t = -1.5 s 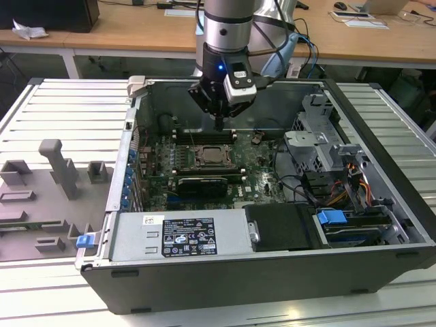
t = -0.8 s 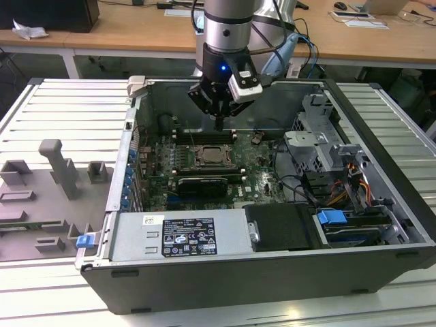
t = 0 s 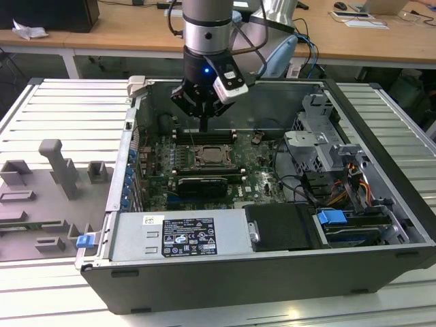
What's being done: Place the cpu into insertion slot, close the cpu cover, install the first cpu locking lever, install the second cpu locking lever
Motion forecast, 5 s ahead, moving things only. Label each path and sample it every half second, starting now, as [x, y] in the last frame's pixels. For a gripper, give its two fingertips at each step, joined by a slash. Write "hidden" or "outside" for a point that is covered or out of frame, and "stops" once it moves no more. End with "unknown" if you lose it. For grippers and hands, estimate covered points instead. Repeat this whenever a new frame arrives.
first metal CPU locking lever: [191, 134] [191, 134] [191, 134] [191, 134] [191, 134] [191, 134] [191, 134] [196, 134] [205, 137] [209, 140] [209, 140]
gripper: [203, 131]/[203, 131] [196, 133]/[196, 133] [188, 134]/[188, 134] [185, 135]/[185, 135] [183, 133]/[183, 133] [183, 131]/[183, 131] [184, 130]/[184, 130] [191, 130]/[190, 130] [200, 130]/[199, 130] [203, 130]/[203, 130] [205, 131]/[205, 131]

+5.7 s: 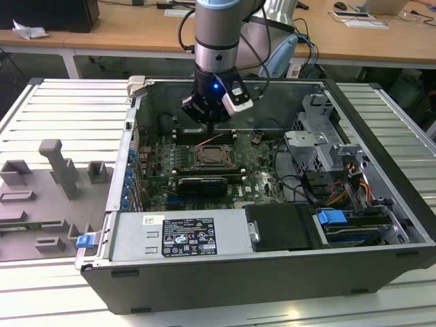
gripper: [210, 135]/[210, 135] [212, 135]/[211, 135] [212, 136]/[212, 136] [213, 136]/[213, 136] [216, 136]/[216, 136] [218, 138]/[218, 138] [218, 140]/[218, 140] stops

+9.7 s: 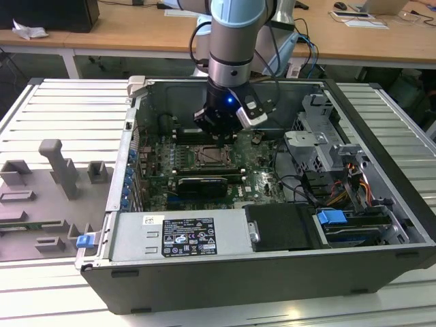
gripper: [220, 146]/[220, 146] [221, 148]/[220, 148] [221, 144]/[221, 144] [221, 141]/[221, 141] [222, 147]/[222, 147] [223, 152]/[223, 152] [223, 157]/[223, 157] [220, 158]/[219, 158] [213, 159]/[213, 159] [207, 160]/[207, 160] [206, 162]/[206, 162]

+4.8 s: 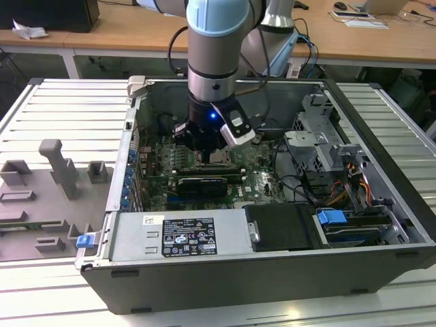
gripper: [206, 161]/[206, 161] [206, 163]/[206, 163] [206, 163]/[205, 163] [205, 164]/[205, 164] [202, 164]/[202, 164] [201, 163]/[201, 163] [200, 165]/[200, 165] [198, 166]/[198, 166] [197, 167]/[197, 167] stops

